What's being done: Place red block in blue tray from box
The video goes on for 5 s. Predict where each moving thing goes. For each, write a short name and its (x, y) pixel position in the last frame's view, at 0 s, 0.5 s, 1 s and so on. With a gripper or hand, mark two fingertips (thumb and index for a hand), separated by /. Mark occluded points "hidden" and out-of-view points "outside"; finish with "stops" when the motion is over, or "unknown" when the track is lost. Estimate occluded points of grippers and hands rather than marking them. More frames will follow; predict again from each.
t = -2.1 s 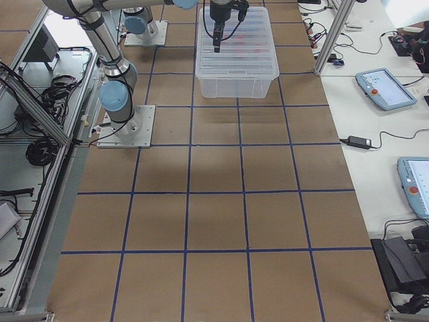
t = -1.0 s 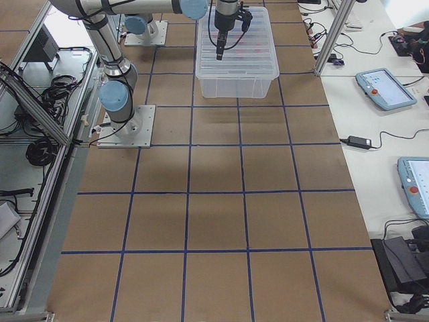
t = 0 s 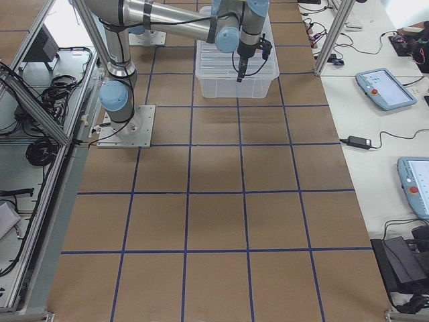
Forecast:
clear plastic box lid: (237, 42) (237, 42) (237, 46) (238, 51) (239, 56) (239, 60) (238, 64) (238, 67) stops
robot's left gripper: outside outside outside outside outside outside outside/(231, 4) (234, 3)/(235, 12) (236, 8)/(236, 17) (233, 16)/(234, 25) (235, 24)/(235, 33)
robot's right gripper: (240, 68)/(239, 81) (242, 74)/(241, 86) (244, 78)/(244, 90) (247, 84)/(247, 97) (249, 91)/(250, 104) (249, 98)/(251, 110) (248, 103)/(252, 116) (247, 107)/(252, 120) (247, 109)/(252, 123) (247, 109)/(252, 123) (250, 101)/(254, 114)

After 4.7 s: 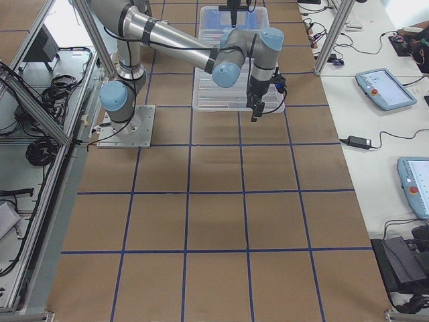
robot's left gripper: (233, 19)/(233, 28) (237, 26)/(238, 35) (242, 33)/(242, 41) (240, 38)/(241, 45) (239, 40)/(239, 43) (236, 27)/(237, 31) (234, 5)/(235, 8) outside outside outside/(238, 1) (237, 6)/(237, 9)
robot's right gripper: (248, 108)/(253, 121) (248, 95)/(253, 108) (247, 90)/(251, 103) (248, 88)/(252, 101) (248, 89)/(252, 102) (248, 90)/(252, 103) (248, 89)/(252, 102) (248, 89)/(251, 102) (249, 92)/(252, 105) stops

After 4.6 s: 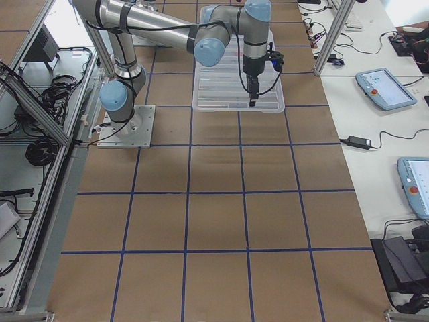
clear plastic box lid: (237, 70) (237, 70) (237, 70) (237, 70) (237, 70) (237, 70) (238, 66) (238, 62) (238, 56) (237, 48) (237, 44)
robot's left gripper: outside/(238, 1) (237, 7)/(236, 10) (235, 12)/(235, 15) (238, 2)/(236, 10) outside outside outside stops
robot's right gripper: (250, 93)/(253, 106) (250, 93)/(251, 106) (250, 92)/(251, 105) (250, 94)/(251, 108) (249, 102)/(250, 116) (243, 116)/(243, 131) (240, 115)/(239, 130) (241, 106)/(241, 121) (242, 94)/(241, 108) (242, 84)/(241, 97) (242, 80)/(241, 93)

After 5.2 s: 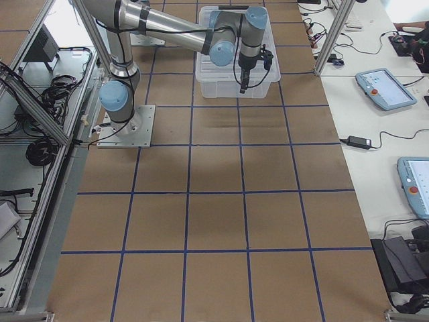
human hand: outside outside outside outside (406, 34)/(400, 32) (409, 42)/(405, 42) (413, 50)/(409, 51) stops
robot's right gripper: (243, 79)/(242, 92) (245, 67)/(244, 81) (233, 57)/(231, 70) (228, 50)/(226, 63) (227, 49)/(224, 61) (227, 49)/(225, 62) (227, 50)/(225, 63) (228, 53)/(225, 66) stops

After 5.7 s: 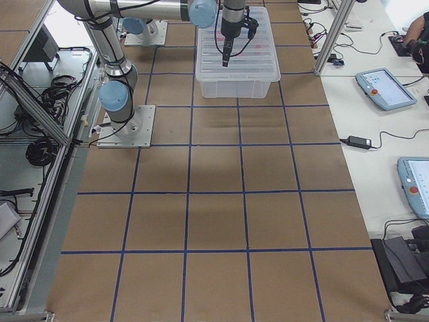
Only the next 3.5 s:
human hand: (411, 48)/(407, 50) (410, 47)/(406, 49) (409, 46)/(405, 48) (407, 43)/(403, 44) (399, 31)/(395, 29) (394, 23)/(390, 19) outside outside
robot's right gripper: (228, 53)/(225, 66) (227, 53)/(225, 66) (228, 53)/(225, 65) (229, 50)/(226, 63) (230, 44)/(228, 57) stops

